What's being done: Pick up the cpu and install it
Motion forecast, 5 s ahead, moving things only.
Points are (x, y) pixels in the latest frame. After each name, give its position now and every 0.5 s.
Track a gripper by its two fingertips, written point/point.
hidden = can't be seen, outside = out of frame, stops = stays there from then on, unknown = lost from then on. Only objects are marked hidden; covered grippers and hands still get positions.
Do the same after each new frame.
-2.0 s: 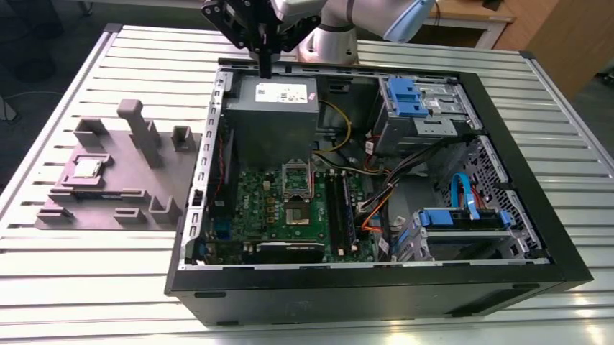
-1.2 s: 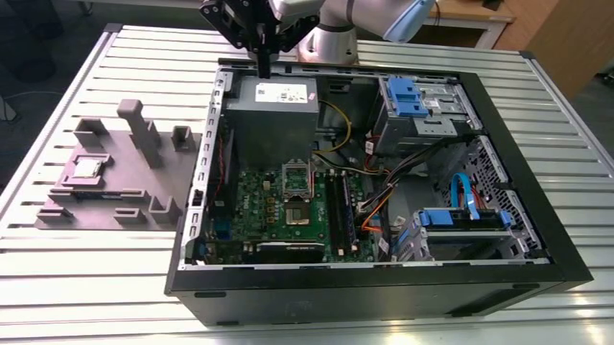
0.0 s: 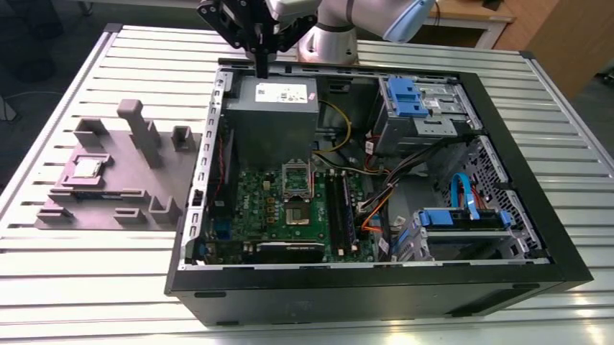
gripper: (264, 76)/(264, 76) (259, 76)/(259, 76) (258, 76)/(258, 76) (255, 76)/(254, 76) (252, 76)/(252, 76) (251, 76)/(251, 76) (251, 76)/(250, 76) (249, 76)/(249, 76) (246, 75)/(246, 75) stops

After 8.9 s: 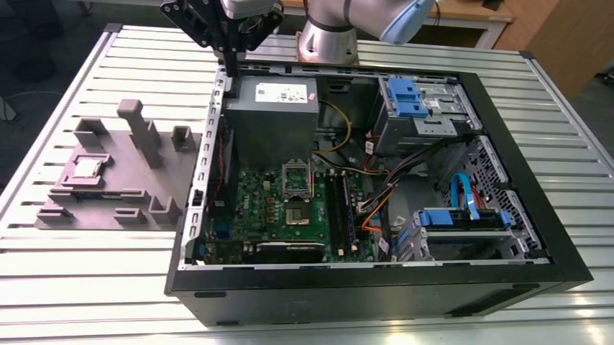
gripper: (235, 75)/(235, 75) (233, 75)/(233, 75) (232, 75)/(231, 75) (230, 75)/(230, 75) (228, 75)/(228, 75) (227, 75)/(227, 75) (226, 75)/(226, 75) stops

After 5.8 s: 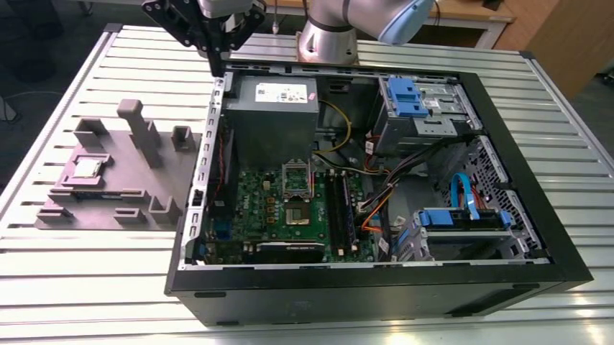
gripper: (221, 75)/(221, 75) (220, 75)/(220, 75) (219, 75)/(219, 75) (218, 75)/(218, 75) (218, 75)/(218, 75) (215, 75)/(215, 75) (213, 75)/(213, 75) (212, 75)/(212, 75) stops

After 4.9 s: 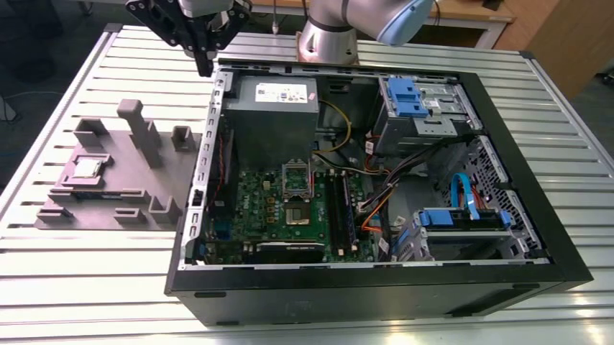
gripper: (208, 75)/(208, 75) (207, 75)/(207, 75) (206, 75)/(206, 75) (204, 75)/(204, 75) (202, 75)/(202, 75) (202, 75)/(201, 75) (200, 75)/(200, 75) (197, 74)/(196, 74) stops

